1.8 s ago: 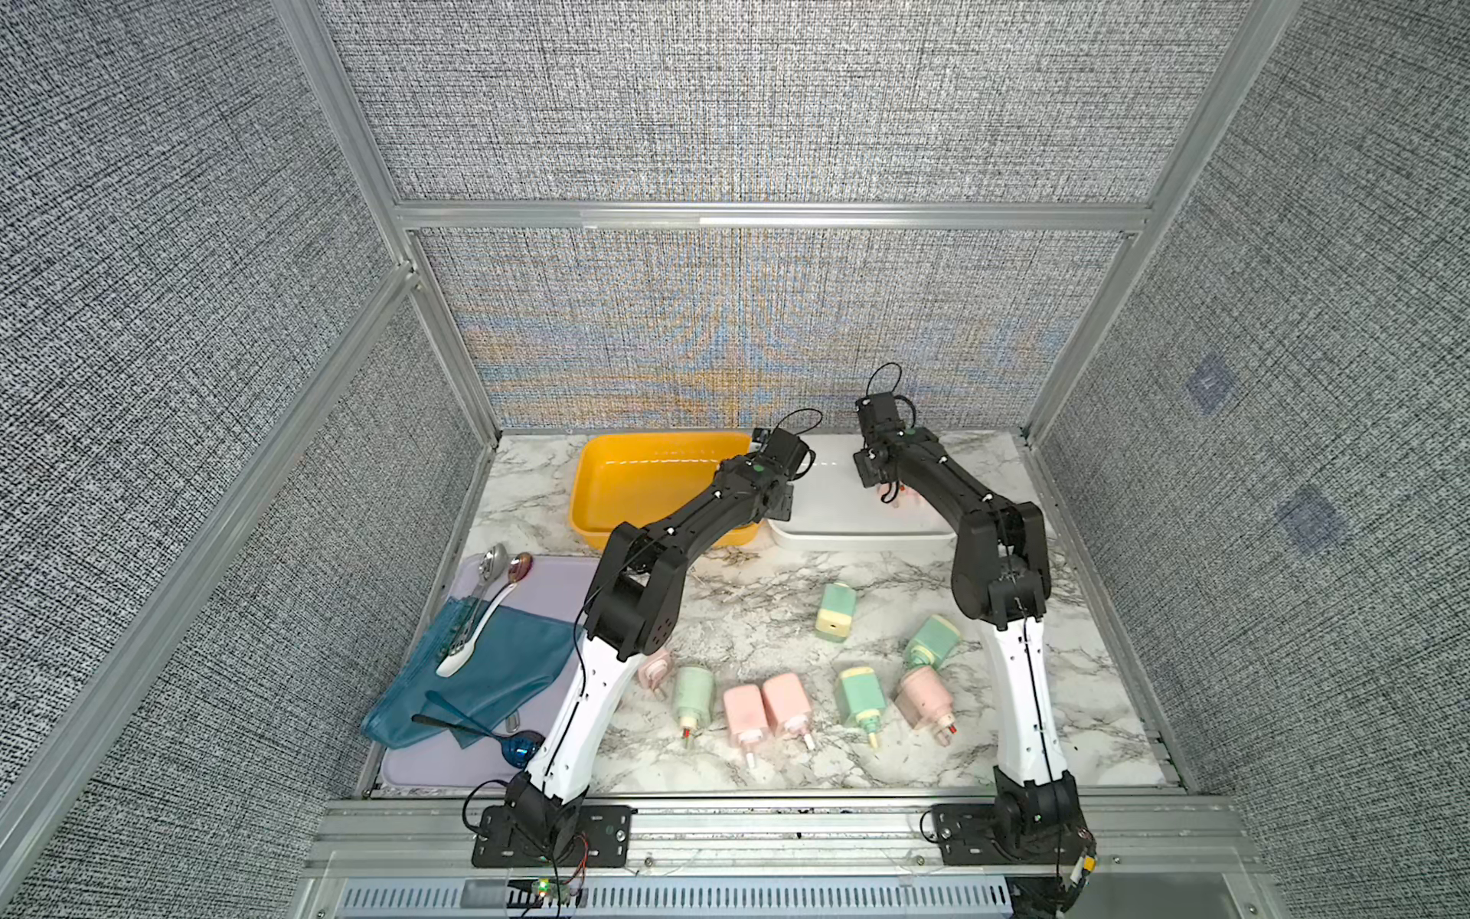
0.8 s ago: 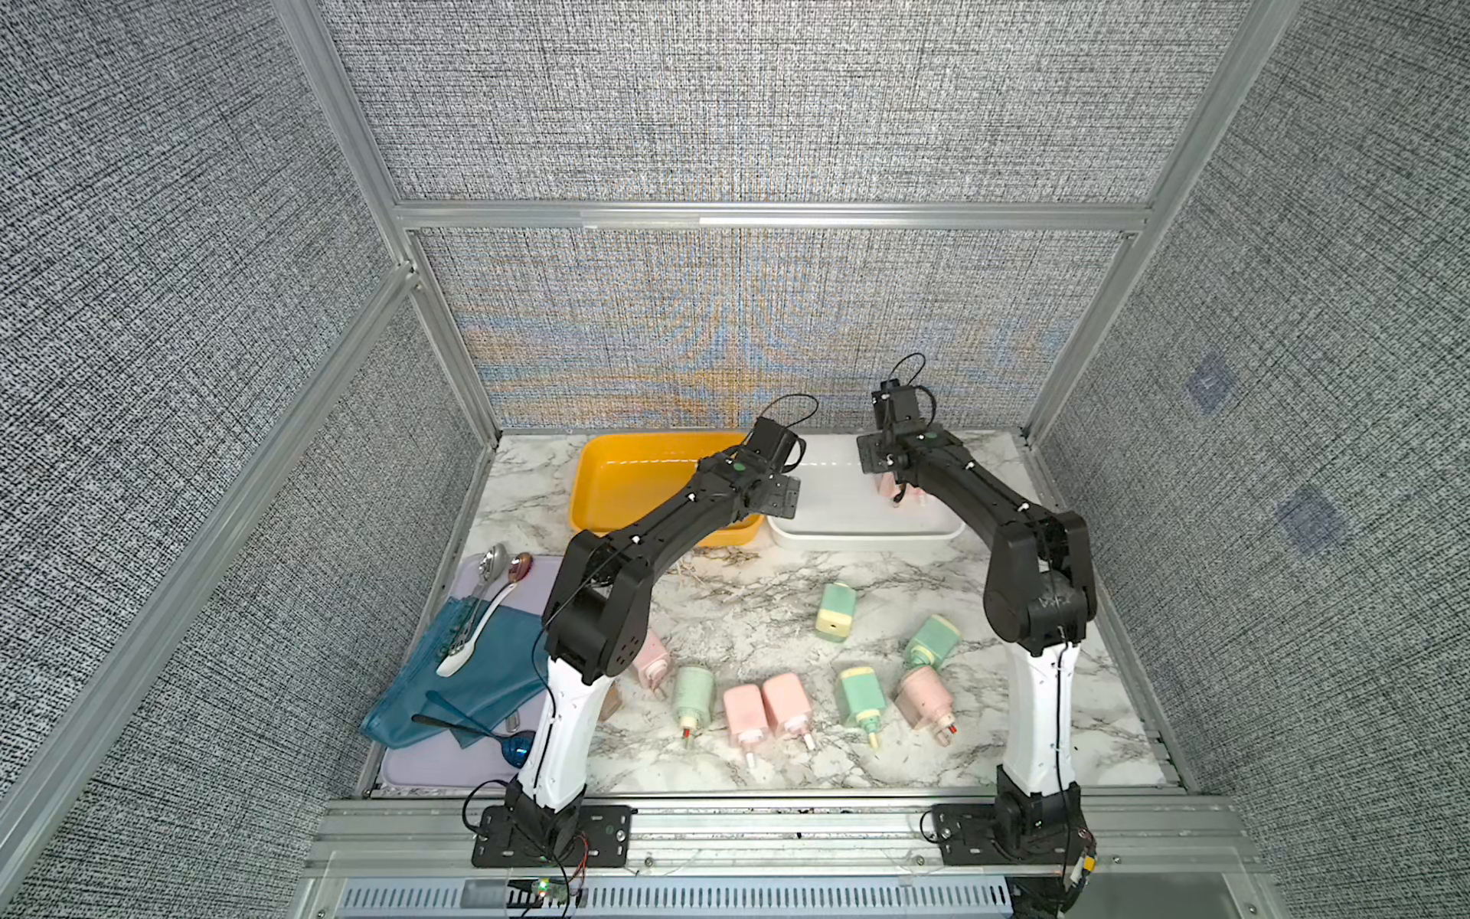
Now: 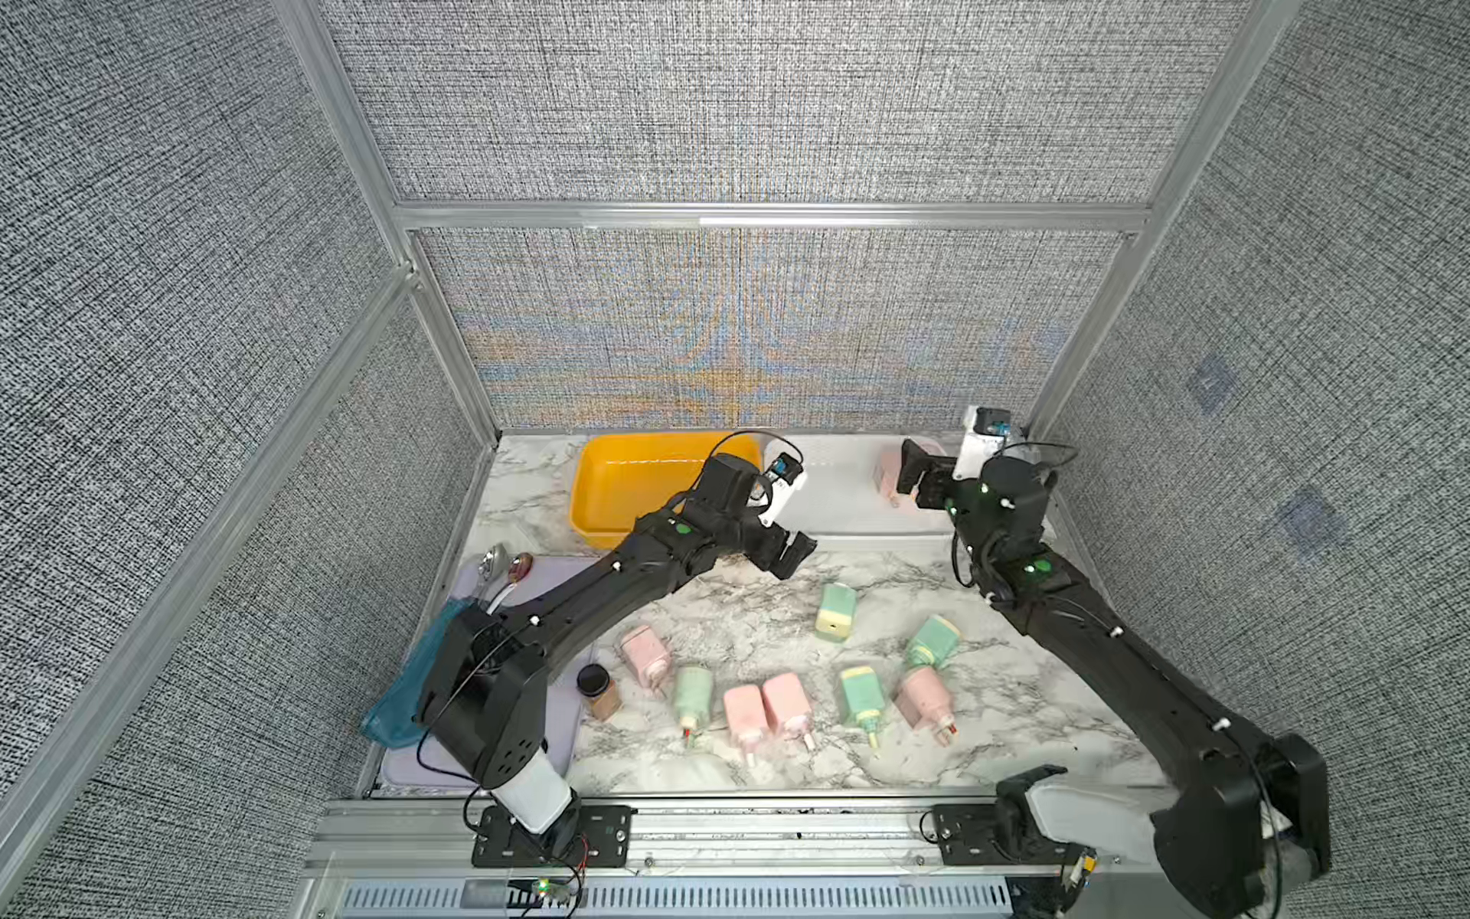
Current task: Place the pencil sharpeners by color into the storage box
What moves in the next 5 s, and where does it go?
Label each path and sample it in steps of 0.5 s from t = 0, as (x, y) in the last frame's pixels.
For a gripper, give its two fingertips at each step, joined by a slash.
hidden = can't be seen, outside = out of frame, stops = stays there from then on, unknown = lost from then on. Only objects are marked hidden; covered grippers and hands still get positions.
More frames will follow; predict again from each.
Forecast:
pink pencil sharpener: (926, 698) (926, 698) (926, 698) (926, 700) (923, 703) (919, 706) (919, 708) (918, 707) (915, 691) (912, 627) (893, 545)
robot's left gripper: (770, 511)/(814, 547) (812, 569)/(832, 629) (828, 618)/(836, 683) (835, 629)/(843, 692) (827, 621)/(839, 683) (824, 621)/(837, 683) (826, 617)/(838, 679) (825, 619)/(838, 681) (824, 619)/(838, 681) (827, 591)/(846, 654) (806, 532)/(849, 578)
robot's right gripper: (906, 443)/(969, 448) (903, 510)/(958, 515) (908, 609)/(964, 623) (895, 672)/(949, 689) (887, 685)/(940, 696) (888, 697)/(941, 702) (896, 700)/(944, 704) (894, 701)/(940, 704) (902, 690)/(935, 692) (899, 622)/(936, 624) (892, 543)/(924, 548)

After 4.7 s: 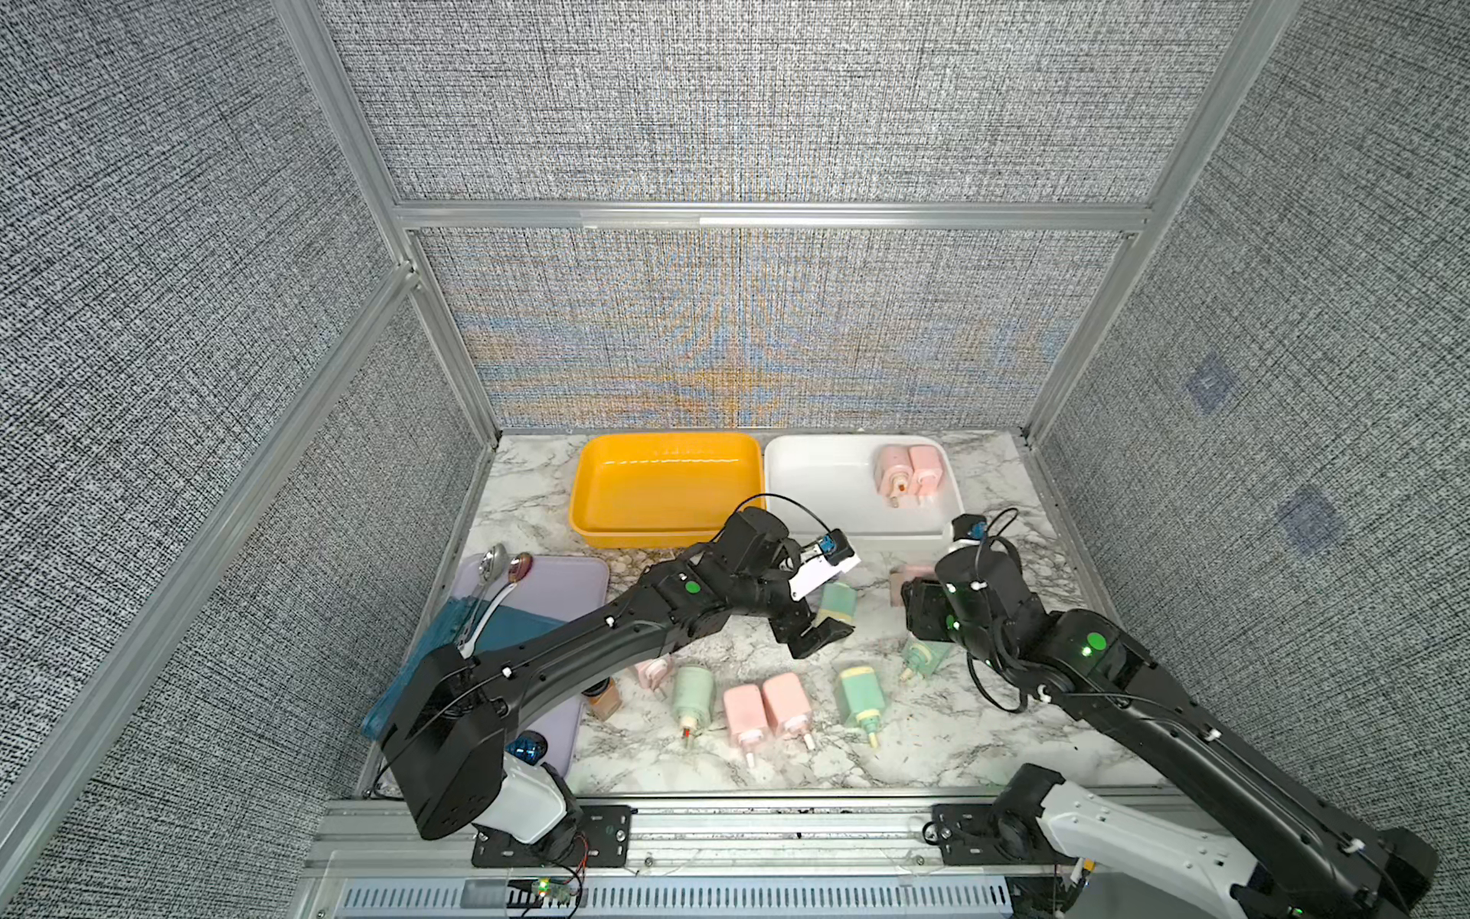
pink pencil sharpener: (912, 586) (880, 517) (873, 489) (863, 466) (861, 466) hidden (864, 471) stops
robot's left gripper: (822, 572)/(849, 631) (795, 504)/(846, 539) (762, 489)/(818, 505) (733, 486)/(787, 491) (735, 485)/(786, 487) (724, 491)/(774, 494) stops
robot's right gripper: (905, 588)/(942, 592) (877, 519)/(908, 522) (870, 487)/(900, 491) (854, 452)/(884, 453) (849, 457)/(878, 456) (842, 458)/(871, 457) (845, 465)/(873, 465) (847, 465)/(875, 465) (847, 465)/(878, 465) (849, 459)/(885, 458) (844, 465)/(894, 457)

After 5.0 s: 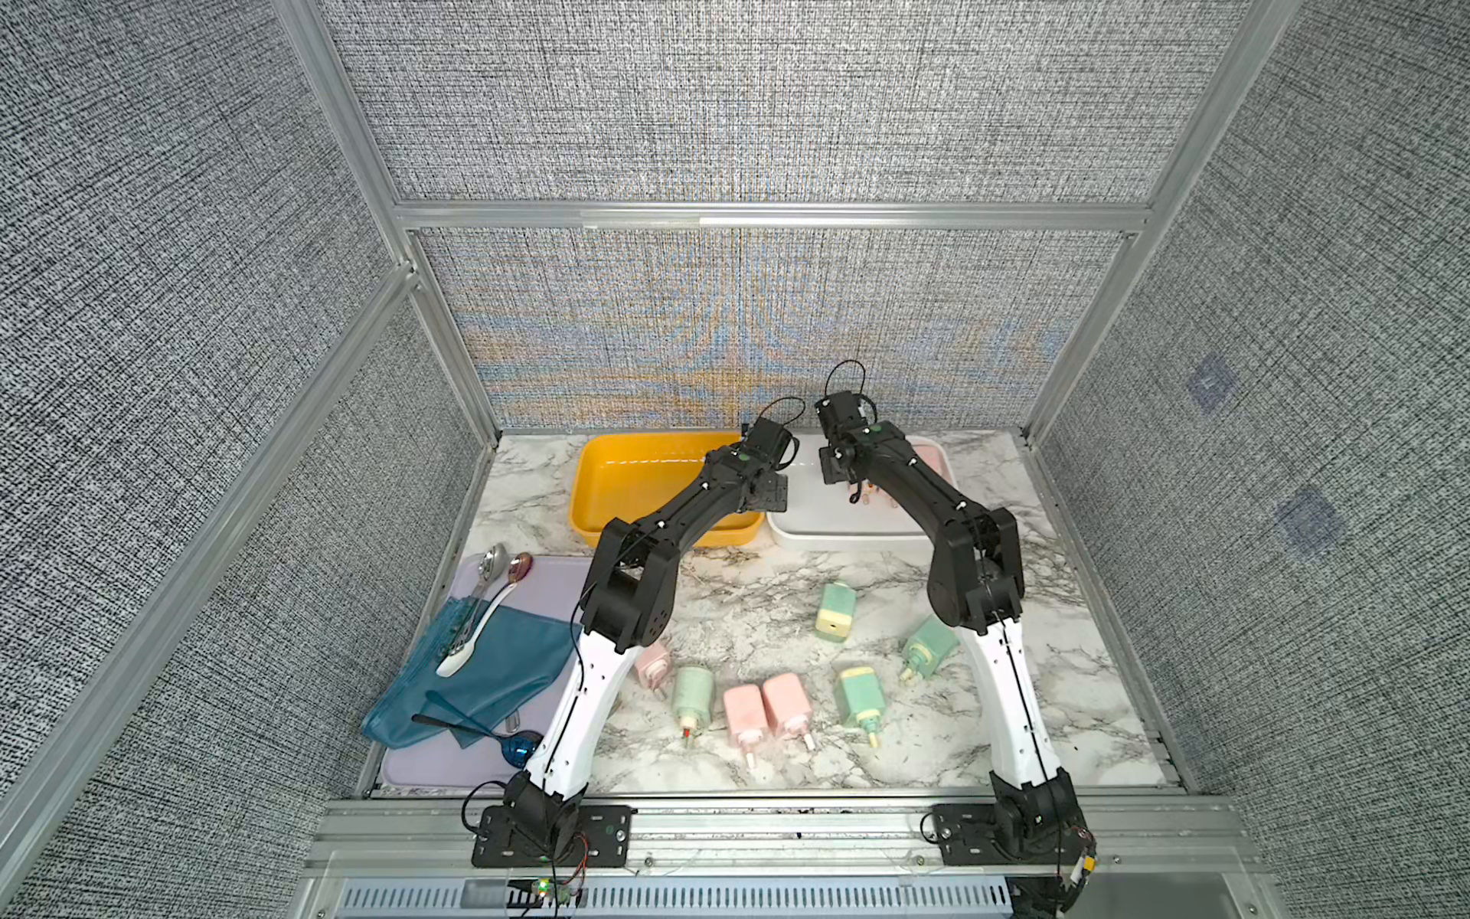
robot's left gripper: (721, 493)/(771, 496) (721, 493)/(771, 496) (726, 487)/(777, 489) (723, 500)/(778, 502) (718, 563)/(778, 562) (742, 619)/(801, 614) (742, 661)/(798, 648) (759, 673)/(806, 662) (770, 682)/(816, 673) (762, 680)/(814, 672) (772, 690)/(822, 684)
robot's right gripper: (844, 465)/(894, 457) (849, 467)/(898, 457) (843, 459)/(894, 451) (833, 455)/(888, 450) (849, 479)/(906, 487) (870, 532)/(926, 542) (883, 550)/(939, 560) (885, 555)/(941, 565) stops

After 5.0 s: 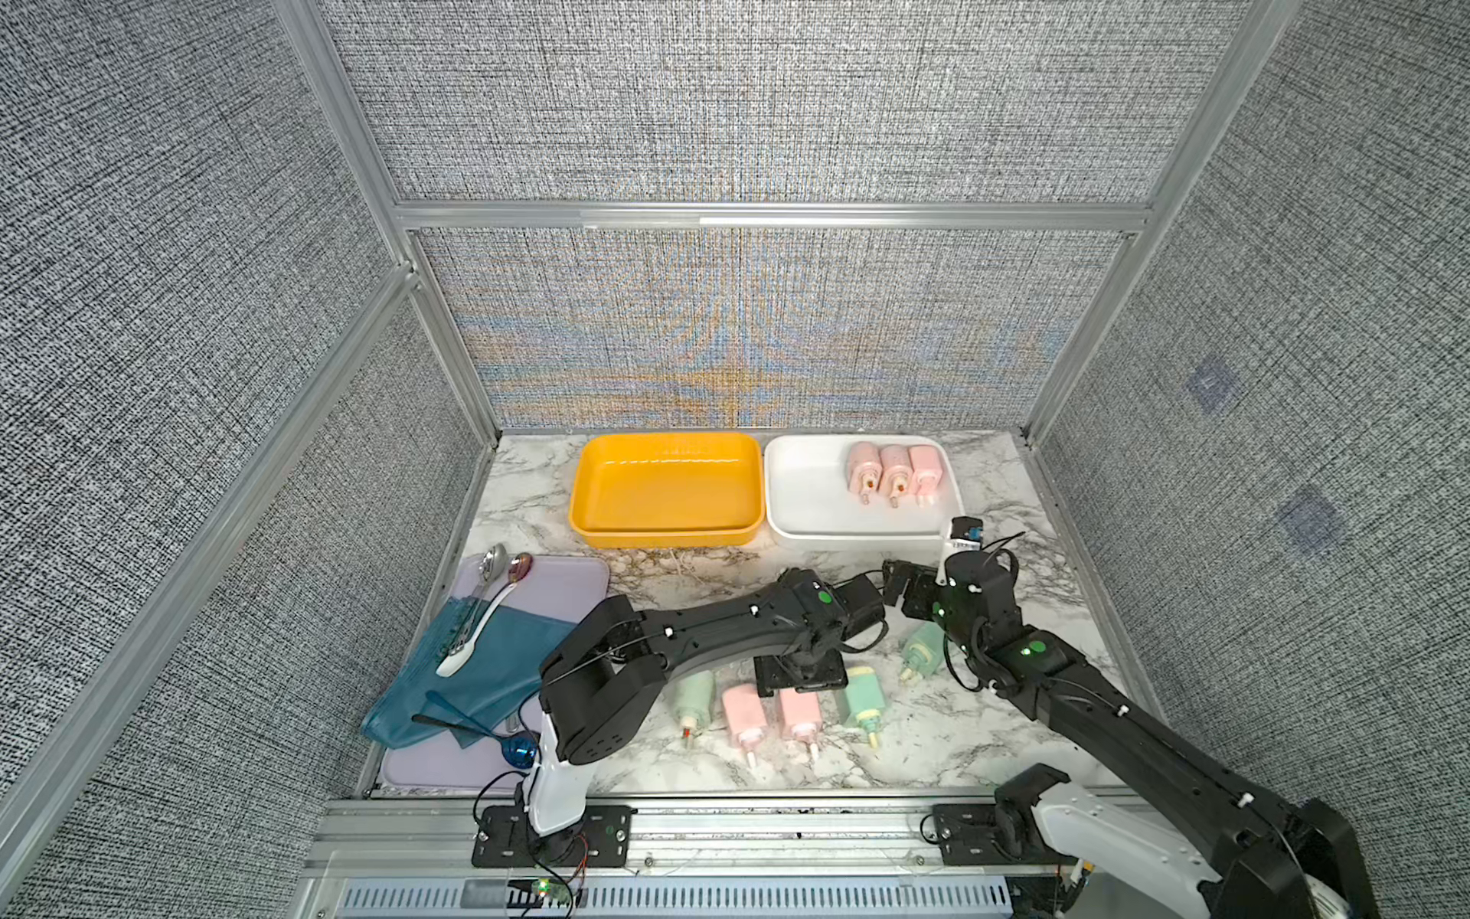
pink pencil sharpener: (799, 710) (802, 710) (789, 680) (776, 650) (740, 586) (728, 556) (734, 553) (737, 551) (737, 550) (737, 549) (767, 523)
robot's left gripper: (772, 690)/(822, 684) (776, 692)/(817, 688) (777, 689)/(815, 686) (754, 634)/(790, 624) (715, 575)/(749, 558) (696, 549)/(725, 524) (703, 550)/(729, 522) (706, 550)/(730, 521) (705, 549)/(727, 518) (704, 549)/(726, 518) (677, 546)/(723, 505)
robot's right gripper: (885, 564)/(941, 574) (886, 565)/(942, 576) (886, 565)/(942, 575) (866, 563)/(921, 561) (812, 579)/(853, 547) (758, 597)/(788, 544) (736, 578)/(766, 528) (725, 571)/(749, 529) (723, 560)/(736, 534) (723, 563)/(737, 530) (749, 543)/(769, 516)

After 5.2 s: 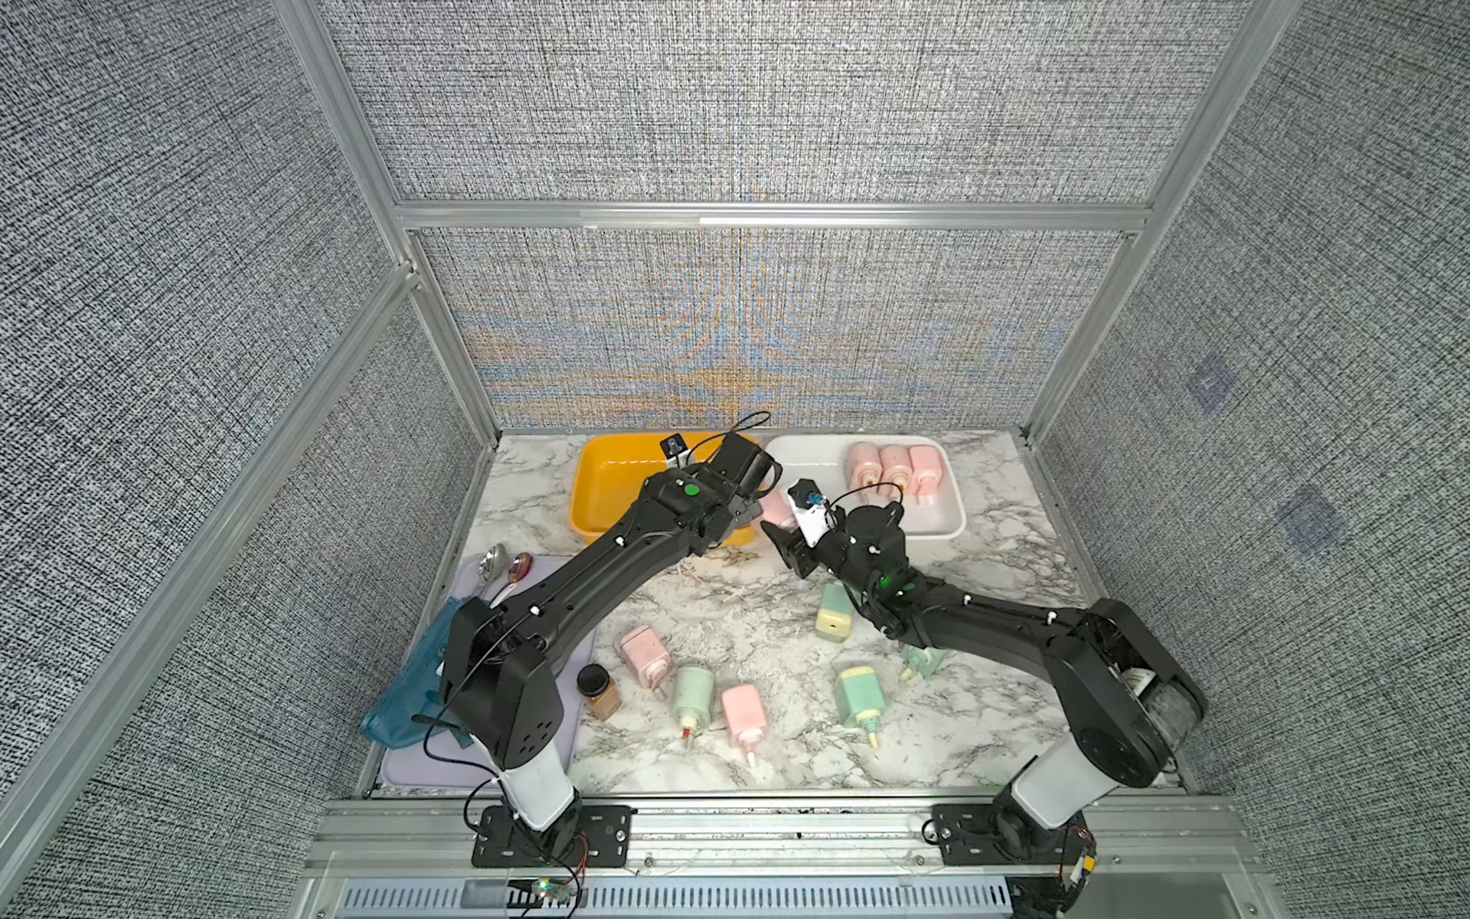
pink pencil sharpener: (779, 512) (795, 480) (804, 466) hidden hidden hidden hidden hidden hidden hidden hidden
robot's left gripper: (678, 526)/(734, 499) (695, 515)/(753, 505) (708, 493)/(762, 486) (717, 490)/(768, 484) (717, 500)/(767, 494) stops
robot's right gripper: (763, 523)/(787, 502) (783, 485)/(812, 477) (793, 465)/(822, 462) (800, 459)/(829, 456) (803, 464)/(831, 460) (809, 465)/(836, 461) (815, 465)/(842, 459) (816, 465)/(843, 459) (817, 471)/(850, 462) (806, 457)/(855, 445) (817, 464)/(865, 452)

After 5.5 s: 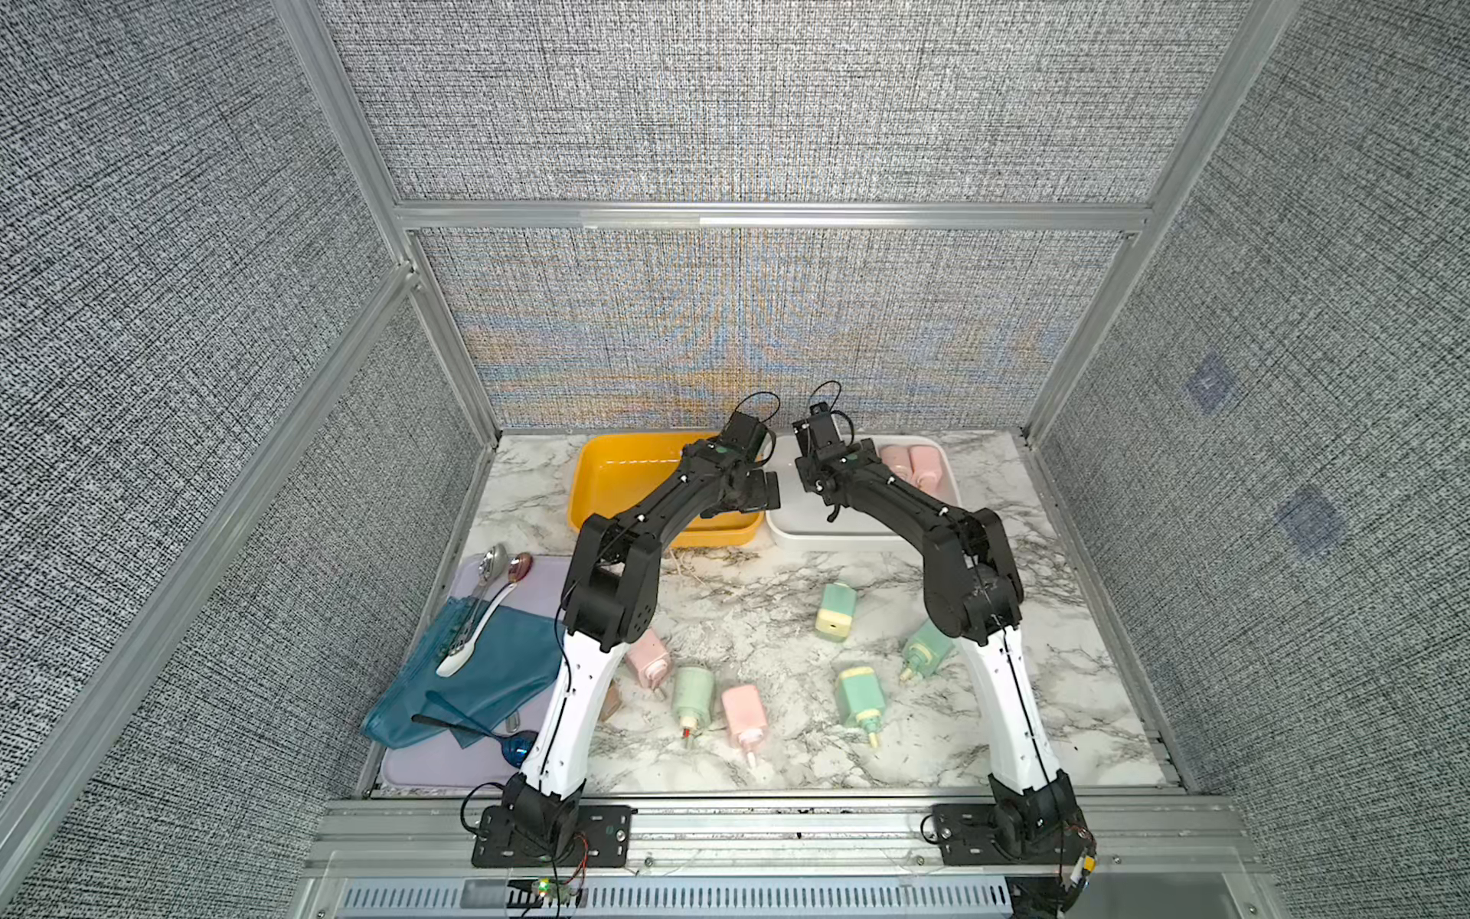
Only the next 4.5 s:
robot's left gripper: (720, 507)/(770, 500) (715, 499)/(766, 492) (706, 514)/(761, 507) (687, 580)/(749, 576) (699, 638)/(762, 638) (711, 683)/(773, 688) (719, 703)/(778, 707) (729, 699)/(783, 707) (731, 693)/(778, 701) (731, 697)/(771, 704)
robot's right gripper: (822, 465)/(870, 452) (809, 457)/(859, 445) (812, 452)/(869, 446) (846, 489)/(905, 489) (820, 559)/(877, 545) (827, 572)/(885, 558) (827, 579)/(884, 565) (824, 580)/(881, 566) stops

